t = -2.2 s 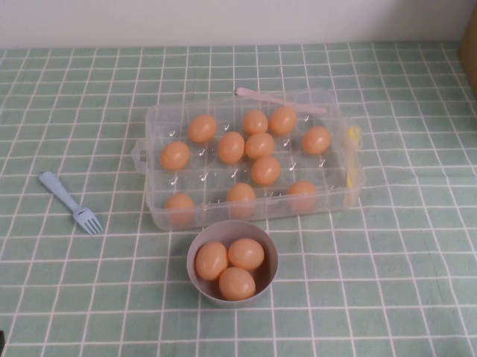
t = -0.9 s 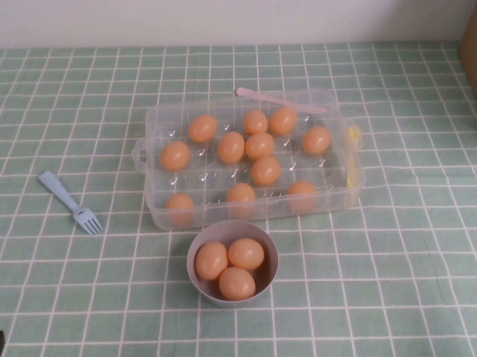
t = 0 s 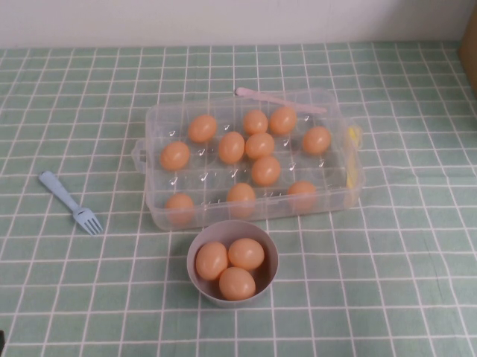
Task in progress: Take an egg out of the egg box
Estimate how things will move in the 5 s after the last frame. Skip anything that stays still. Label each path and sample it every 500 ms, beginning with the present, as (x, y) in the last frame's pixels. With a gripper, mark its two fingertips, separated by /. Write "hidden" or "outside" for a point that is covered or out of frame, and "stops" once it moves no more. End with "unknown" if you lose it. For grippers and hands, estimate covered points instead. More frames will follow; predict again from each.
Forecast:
brown egg: (241, 200) (241, 200) (241, 200) (241, 200) (241, 200) (241, 200) (241, 200) (242, 201) (242, 202) (242, 204) (259, 215)
robot's right gripper: outside (466, 245)/(466, 245) (326, 177)/(326, 176) (232, 169)/(260, 165) (225, 176)/(254, 174) (227, 166)/(257, 164) (223, 184)/(259, 181) (227, 197)/(262, 194) (226, 205)/(261, 202) (230, 208)/(255, 206) (226, 187)/(251, 185)

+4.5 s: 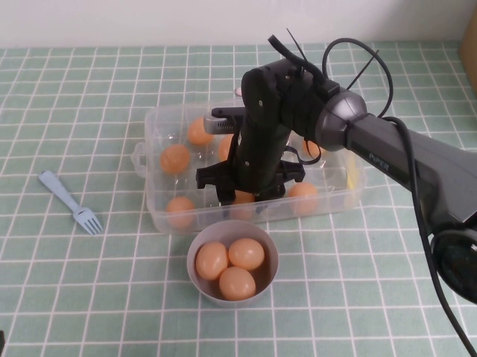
brown egg: (242, 204) (259, 215) (275, 226) (284, 240) (263, 267) (257, 263) (260, 264) (265, 264) stops
robot's right gripper: (230, 208)/(255, 206) (226, 187)/(251, 185) (232, 139)/(261, 135) (265, 251)/(295, 244) (249, 271)/(277, 264) (244, 266)/(272, 260) (242, 264)/(277, 257) (291, 256)/(299, 252) (382, 311)/(383, 311) (416, 302)/(416, 302) outside

